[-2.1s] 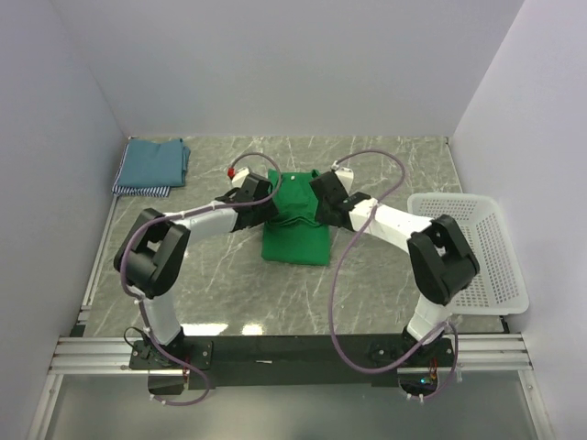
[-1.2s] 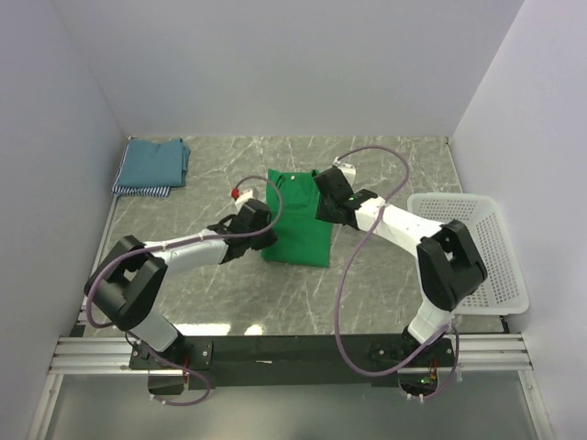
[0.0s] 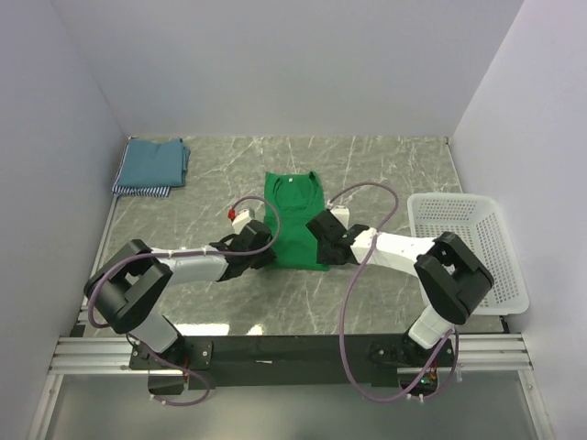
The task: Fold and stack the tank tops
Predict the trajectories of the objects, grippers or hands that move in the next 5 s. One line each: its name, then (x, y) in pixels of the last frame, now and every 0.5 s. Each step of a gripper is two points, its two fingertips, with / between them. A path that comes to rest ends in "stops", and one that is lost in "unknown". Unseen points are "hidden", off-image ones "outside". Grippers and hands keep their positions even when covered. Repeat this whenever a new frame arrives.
green tank top: (295, 223) (295, 223) (295, 223) (295, 223) (295, 226) (296, 242) (297, 266) (296, 264) (296, 251) (296, 241) (296, 239)
robot's left gripper: (273, 255)/(274, 255) (264, 254)/(275, 249) (260, 268)/(270, 260) (263, 267)/(269, 262) (268, 263)/(268, 263) (269, 287)/(269, 287) (271, 319)/(271, 319) (276, 293)/(276, 293) (267, 253)/(267, 253) (267, 216)/(267, 216) (251, 208)/(264, 198)
robot's right gripper: (322, 258)/(329, 259) (326, 262)/(333, 264) (320, 266)/(328, 269) (320, 265)/(328, 269) (324, 266)/(324, 266) (326, 286)/(326, 286) (334, 311)/(334, 311) (333, 287)/(333, 287) (333, 253)/(333, 253) (330, 216)/(330, 216) (333, 211)/(339, 212)

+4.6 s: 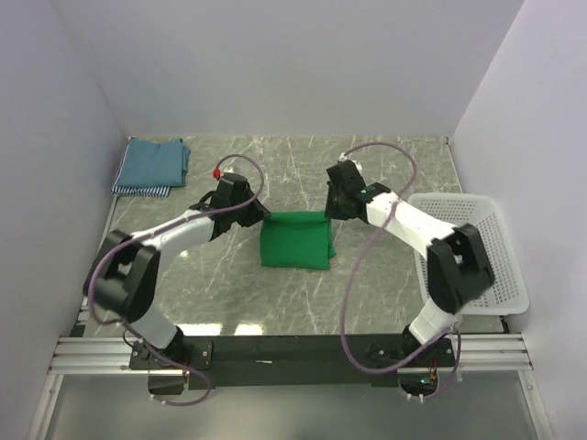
green tank top: (296, 240) (296, 239) (296, 238) (297, 238) (297, 237) (297, 236) (297, 236) (291, 230) (272, 212) (239, 188) (203, 164)
robot's left gripper: (265, 215)/(268, 213) (249, 208)/(264, 198) (264, 215)/(273, 211) (262, 215)/(268, 213) (246, 208)/(264, 200) (252, 247)/(269, 239) (261, 242)/(277, 235) (276, 240)/(276, 240) (256, 216)/(256, 216) (202, 173)/(202, 173) (184, 147)/(184, 147)
robot's right gripper: (327, 214)/(330, 214) (331, 215)/(338, 216) (319, 221)/(325, 222) (320, 219)/(325, 220) (325, 203)/(332, 204) (323, 242)/(330, 243) (323, 243)/(328, 244) (322, 243)/(327, 244) (315, 225)/(335, 229) (314, 224)/(333, 226) (308, 231)/(327, 233)

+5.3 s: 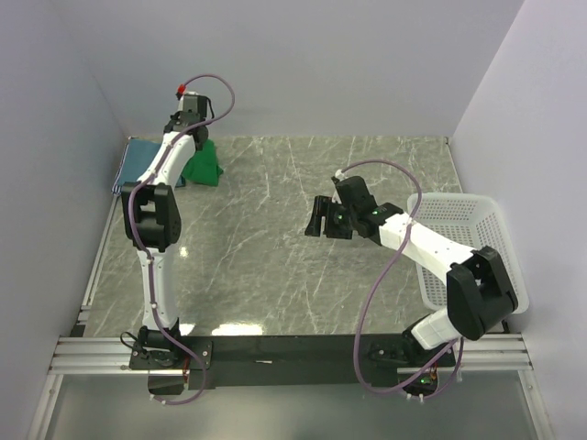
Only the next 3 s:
green tank top: (199, 162) (192, 161) (183, 152) (178, 153) (169, 159) stops
robot's left gripper: (180, 145)/(180, 145) (173, 144)/(173, 144) (167, 138)/(167, 138) (163, 138)/(163, 138) (117, 160)/(138, 148) (141, 162)/(160, 144) (234, 221)/(258, 215)
robot's right gripper: (306, 232)/(325, 234) (305, 231)/(323, 233) (304, 232)/(322, 234) (303, 233)/(322, 235) (301, 235)/(319, 237) (304, 232)/(323, 233) (332, 226)/(355, 229)

